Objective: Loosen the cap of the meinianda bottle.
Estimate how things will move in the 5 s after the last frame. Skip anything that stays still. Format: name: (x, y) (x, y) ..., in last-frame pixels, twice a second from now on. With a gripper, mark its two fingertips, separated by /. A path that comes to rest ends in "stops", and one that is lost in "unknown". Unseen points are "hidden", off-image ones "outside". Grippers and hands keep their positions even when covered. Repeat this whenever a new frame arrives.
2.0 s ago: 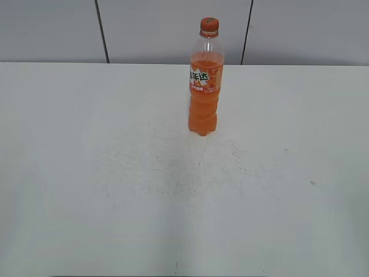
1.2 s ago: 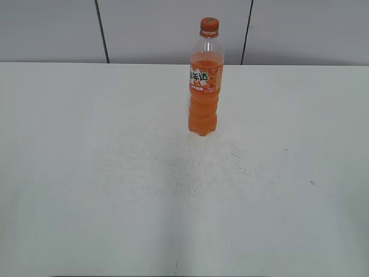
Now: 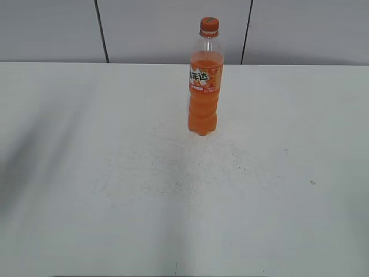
orange soda bottle: (205, 83) (205, 83) (205, 83) (205, 83) (205, 83) (205, 83) (206, 83) (206, 89) (197, 99) (190, 120) (189, 125)
orange bottle cap: (209, 25) (209, 25) (209, 25) (209, 25) (209, 25) (209, 25) (210, 26) (210, 30) (204, 37) (198, 60) (195, 66)
robot's left gripper: outside (98, 48)/(117, 58) (154, 70)/(162, 83) (171, 73)/(176, 86) (186, 72)/(194, 92) (217, 76)/(226, 94) (223, 78)/(229, 89) (224, 83)/(230, 94) (214, 88)/(219, 104) (207, 114)/(212, 133) (204, 119)/(211, 136)

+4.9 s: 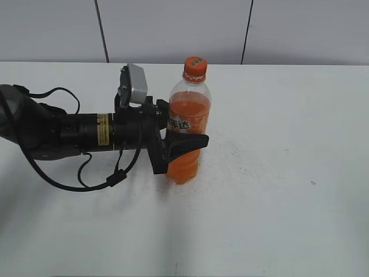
robot's right gripper: outside outside outside outside outside outside (343, 72)/outside (307, 52)/(340, 60) (248, 23)/(276, 31) (199, 34)/(228, 42) (181, 53)/(210, 58)

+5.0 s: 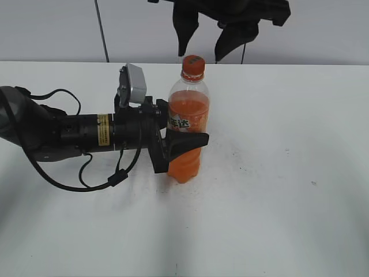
orange bottle cap: (193, 65) (193, 65) (193, 65) (193, 65) (190, 66) (189, 68) (189, 68) (188, 46) (210, 12) (314, 57) hidden
robot's right gripper: (181, 53)/(210, 58) (178, 67)/(206, 71) (178, 68)/(206, 70) (182, 68)/(200, 69) (182, 74)/(193, 64) (187, 76)/(188, 61) (190, 77)/(185, 62) (189, 59)/(181, 43) (201, 18)/(208, 3) (300, 64)/(315, 60) outside

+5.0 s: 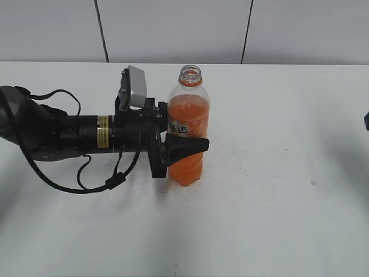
orange bottle cap: hidden (355, 174) (352, 184) (349, 187) (344, 187) stops
robot's left gripper: (206, 123)/(212, 140) (206, 123)/(212, 140) (206, 123)/(212, 141) (206, 123)/(212, 141) (206, 123)/(212, 141) (205, 121)/(214, 148) (207, 99)/(216, 127) (206, 35)/(217, 67) outside (16, 51)/(55, 61) outside
robot's right gripper: outside (343, 175)/(358, 177) (340, 186)/(355, 187) (340, 189)/(354, 189) (334, 188)/(360, 190) (333, 158)/(360, 161) (335, 153)/(362, 156) (349, 122)/outside outside outside outside

